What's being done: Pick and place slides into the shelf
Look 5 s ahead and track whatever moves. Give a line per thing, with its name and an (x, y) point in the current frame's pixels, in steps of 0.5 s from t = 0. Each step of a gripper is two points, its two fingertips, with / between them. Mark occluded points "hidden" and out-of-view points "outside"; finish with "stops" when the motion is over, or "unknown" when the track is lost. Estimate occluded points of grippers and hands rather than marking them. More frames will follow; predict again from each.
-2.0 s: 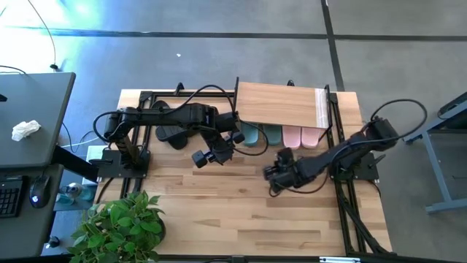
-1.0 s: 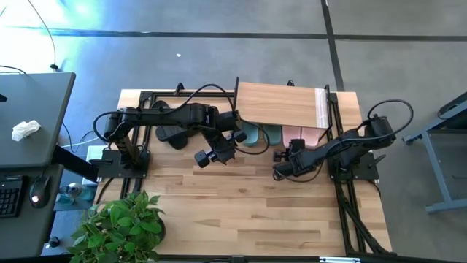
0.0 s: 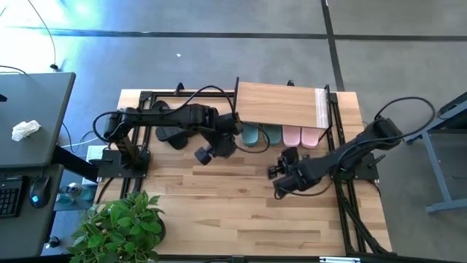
robot's left gripper: (231, 148)/(225, 153) (215, 111)/(213, 119) (216, 109)/(215, 116) (202, 120)/(201, 127) (184, 126)/(185, 132) (184, 122)/(184, 129) (178, 126)/(179, 132) (177, 134)/(178, 141) (184, 131)/(185, 138) (184, 129)/(185, 136) (185, 125)/(187, 135)
robot's right gripper: (278, 158)/(278, 158) (281, 160)/(281, 160) (283, 162)/(283, 162) stops

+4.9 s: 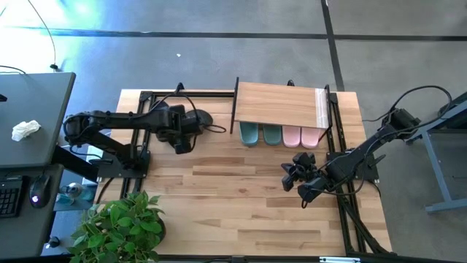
black slide with striped strap: (185, 126) (185, 126) (185, 126) (185, 126) (185, 123) (186, 124) (194, 122) (202, 120) (228, 114) (246, 96) (247, 76)
robot's left gripper: (186, 125)/(187, 134) (180, 126)/(182, 141) (180, 127)/(180, 141) (180, 121)/(180, 135) (180, 123)/(181, 130) (181, 126)/(182, 130) (184, 122)/(184, 125) (189, 119)/(190, 123) (216, 113)/(216, 118) (237, 89)/(238, 94) (237, 79)/(237, 84)
robot's right gripper: (281, 166)/(281, 166) (281, 166)/(281, 166) (281, 166)/(281, 166) (281, 165)/(281, 165) (281, 165)/(281, 165) (281, 165)/(281, 165) (281, 165)/(281, 165) (280, 165)/(280, 165) (277, 166)/(277, 166) (264, 163)/(264, 163) (256, 128)/(256, 128)

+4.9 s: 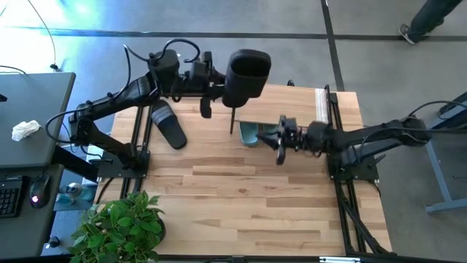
black slide with striped strap: (246, 78) (250, 69) (254, 61) (258, 62) (260, 62) (259, 61) (259, 61) (259, 61) (254, 65) (245, 72) (242, 76)
robot's left gripper: (238, 82)/(238, 86) (241, 76)/(240, 80) (249, 68)/(249, 72) (253, 70)/(253, 74) (254, 70)/(254, 74) (254, 69)/(254, 73) (254, 70)/(254, 73) (253, 69)/(253, 73) (254, 71)/(253, 77) (254, 79)/(250, 92) (253, 83)/(246, 98)
robot's right gripper: (255, 137)/(255, 137) (261, 108)/(261, 107) (262, 99)/(262, 95) (262, 99)/(262, 93) (263, 97)/(263, 92) (254, 102)/(254, 97) (253, 99)/(253, 92) (253, 94)/(253, 90) (249, 93)/(249, 91) (247, 93)/(247, 92) (255, 91)/(256, 90)

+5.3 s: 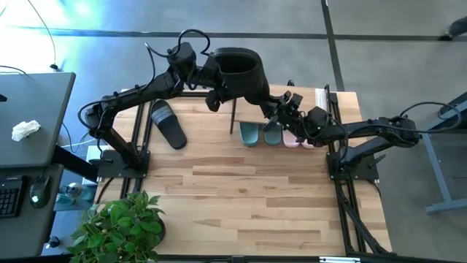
black slide with striped strap: (243, 76) (252, 66) (282, 52) (295, 70) (292, 88) (290, 99) (286, 101) (283, 102) (285, 104) stops
robot's left gripper: (254, 82)/(247, 98) (255, 78)/(251, 97) (254, 86)/(249, 105) (253, 94)/(245, 113) (249, 103)/(240, 120) (248, 107)/(239, 124) (247, 114)/(237, 131) stops
robot's right gripper: (259, 90)/(259, 89) (260, 91)/(261, 90) (283, 86)/(284, 86) (296, 100)/(297, 101) (294, 119)/(295, 120) (286, 122)/(286, 123) (279, 125)/(279, 126) (280, 125)/(280, 126) (282, 125)/(282, 127) stops

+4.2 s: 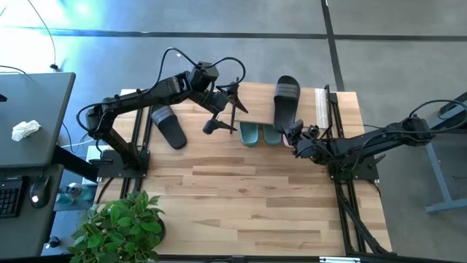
robot's left gripper: (248, 114)/(238, 131) (247, 115)/(237, 131) (247, 115)/(237, 131) (247, 115)/(237, 132) (244, 117)/(234, 134) (241, 121)/(231, 136) (241, 116)/(232, 132) (238, 113)/(231, 129) (213, 119)/(207, 133) (184, 111)/(187, 126) (171, 104)/(176, 119)
robot's right gripper: (282, 125)/(282, 127) (283, 122)/(284, 127) (287, 125)/(287, 130) (290, 127)/(290, 131) (286, 136)/(287, 139) (283, 140)/(283, 140) (284, 132)/(284, 132) (280, 137)/(280, 137) (270, 145)/(270, 145) (267, 149)/(267, 149) (265, 155)/(265, 155)

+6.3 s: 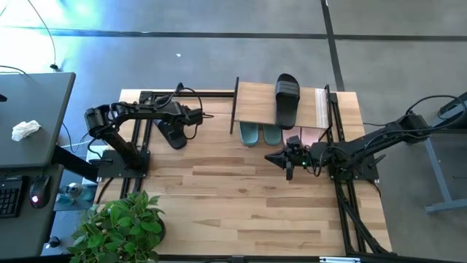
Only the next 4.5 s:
black slide with striped strap: (169, 125) (172, 125) (175, 125) (179, 126) (205, 114) (236, 94) (257, 95) (261, 97) stops
robot's left gripper: (164, 109)/(169, 122) (161, 115)/(165, 120) (165, 118)/(165, 119) (176, 118)/(176, 118) (196, 99)/(196, 99) (228, 78)/(228, 78) (253, 82)/(253, 82) (255, 82)/(255, 82) (255, 81)/(255, 81) (257, 86)/(257, 86)
robot's right gripper: (264, 157)/(264, 157) (265, 159)/(265, 159) (265, 160)/(265, 160) (265, 157)/(265, 157) (266, 153)/(266, 153) (296, 116)/(296, 116) (305, 110)/(305, 110) stops

